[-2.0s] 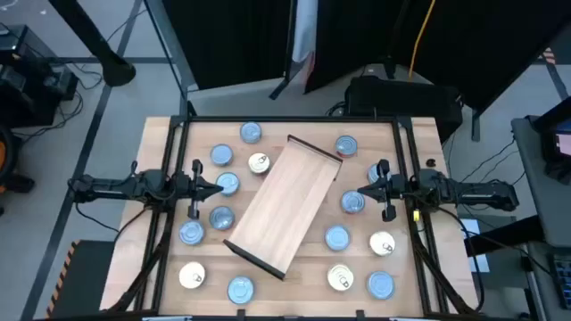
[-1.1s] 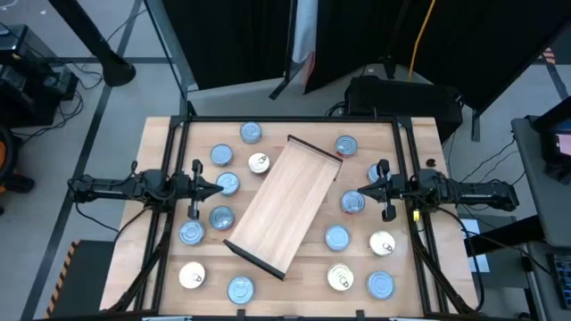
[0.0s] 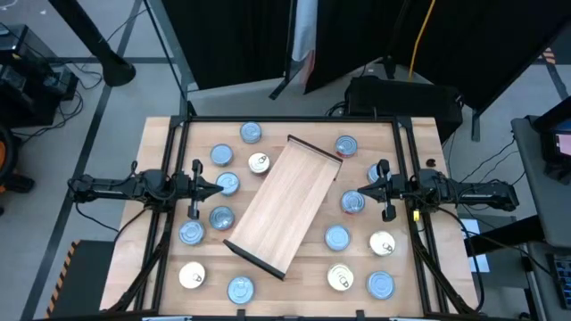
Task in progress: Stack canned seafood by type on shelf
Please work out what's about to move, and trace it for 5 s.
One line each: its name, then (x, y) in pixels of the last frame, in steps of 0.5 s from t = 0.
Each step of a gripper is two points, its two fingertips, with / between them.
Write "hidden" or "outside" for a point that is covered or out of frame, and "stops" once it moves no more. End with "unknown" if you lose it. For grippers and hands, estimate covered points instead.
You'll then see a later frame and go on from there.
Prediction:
robot's left gripper: (223, 189)/(223, 190) (223, 189)/(223, 190) (223, 189)/(223, 190) (223, 189)/(223, 190) (223, 189)/(223, 190) (223, 189)/(223, 190) (223, 189)/(223, 190) (223, 186)/(223, 187) (219, 177)/(219, 178) (218, 175)/(218, 175) (231, 176)/(231, 177)
robot's right gripper: (357, 190)/(357, 190) (357, 190)/(357, 190) (357, 190)/(357, 190) (357, 190)/(357, 190) (357, 190)/(357, 190) (360, 185)/(360, 185) (387, 146)/(387, 146) (369, 168)/(369, 168) (360, 195)/(360, 195) (364, 203)/(364, 203) (365, 210)/(365, 210)

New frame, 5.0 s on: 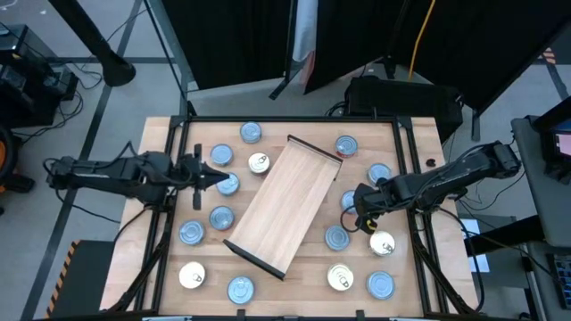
red-labeled seafood can: (352, 202) (352, 202) (353, 202) (354, 202) hidden hidden (370, 208) hidden hidden hidden hidden
robot's left gripper: (231, 176)/(231, 177) (246, 180)/(246, 180) (250, 180)/(250, 180) (250, 180)/(250, 180) (250, 180)/(250, 180) (250, 180)/(250, 180) (250, 180)/(250, 180) (251, 177)/(251, 178) stops
robot's right gripper: (365, 210)/(365, 210) (362, 205)/(362, 205) (363, 206)/(363, 206) (366, 205)/(366, 205) (368, 206)/(368, 206) (373, 211)/(373, 211) (377, 214)/(377, 214) (360, 214)/(359, 201) (364, 221)/(355, 206) (368, 217)/(356, 204) (372, 216)/(361, 204)

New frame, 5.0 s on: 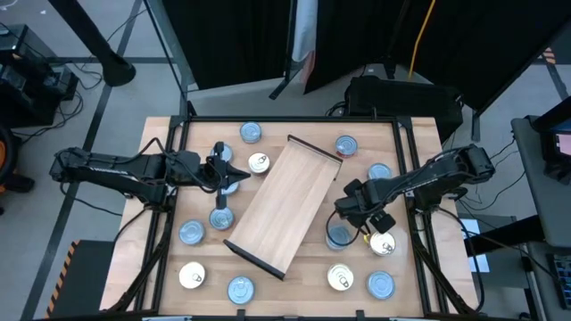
robot's left gripper: (251, 175)/(251, 175) (251, 175)/(251, 175) (251, 174)/(251, 174) (251, 168)/(251, 169) (242, 162)/(242, 163) (238, 163)/(239, 164) (238, 163)/(239, 164) (238, 163)/(238, 164) (224, 186)/(224, 187) (211, 213)/(211, 214) (211, 215)/(211, 216)
robot's right gripper: (372, 216)/(361, 204) (369, 213)/(365, 207) (353, 236)/(350, 228) (292, 239)/(289, 231) (264, 239)/(264, 232) (264, 237)/(264, 228) (269, 241)/(268, 224) (270, 240)/(270, 222) (318, 213)/(321, 191) (328, 212)/(332, 195) (331, 207)/(333, 196)

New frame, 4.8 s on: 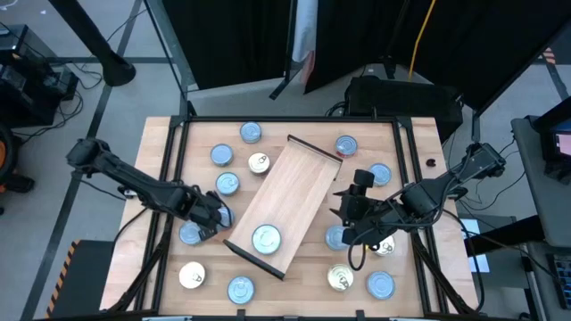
red-labeled seafood can: (221, 218) (221, 218) (221, 218) (223, 220) (226, 223) (225, 223) (216, 221) (211, 219) (211, 217) (210, 218) (205, 216)
robot's left gripper: (210, 215)/(210, 216) (211, 215)/(211, 215) (209, 219)/(209, 219) (205, 218)/(205, 218) (209, 218)/(209, 218) (214, 221)/(214, 221) (208, 219)/(208, 219) (198, 210)/(198, 212) (209, 212)/(199, 227) (221, 219)/(207, 230) (219, 220)/(209, 226)

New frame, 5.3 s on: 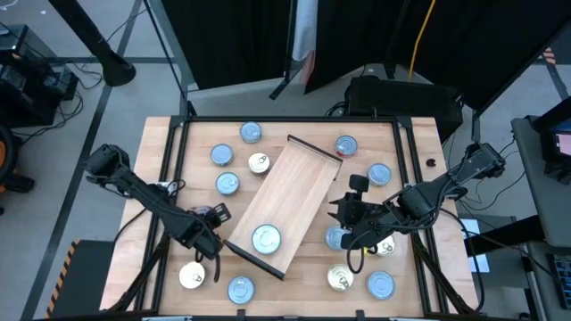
red-labeled seafood can: (202, 216) hidden (197, 212) (199, 212) hidden hidden hidden hidden (265, 242) stops
robot's left gripper: (216, 219)/(210, 223) (202, 200)/(201, 208) (193, 198)/(195, 217) (196, 200)/(199, 219) (202, 201)/(204, 218) (204, 204)/(205, 211) (224, 199)/(224, 208) (260, 231)/(257, 239) (271, 234)/(269, 240) (270, 230)/(268, 238) (272, 223)/(271, 235)

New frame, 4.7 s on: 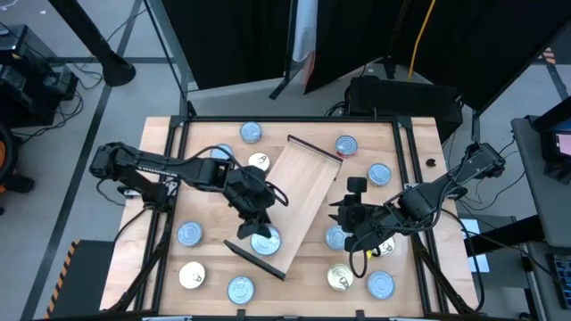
robot's left gripper: (271, 227)/(270, 236) (274, 216)/(272, 233) (257, 193)/(257, 214) (220, 156)/(233, 175) (211, 149)/(227, 165) stops
robot's right gripper: (329, 214)/(329, 205) (329, 214)/(330, 205) (328, 188)/(331, 180) (359, 133)/(362, 130) (366, 131)/(366, 131) (357, 143)/(357, 143) (353, 150)/(353, 150) (355, 152)/(355, 152) (359, 153)/(359, 153) (361, 157)/(361, 157) (364, 165)/(364, 165)

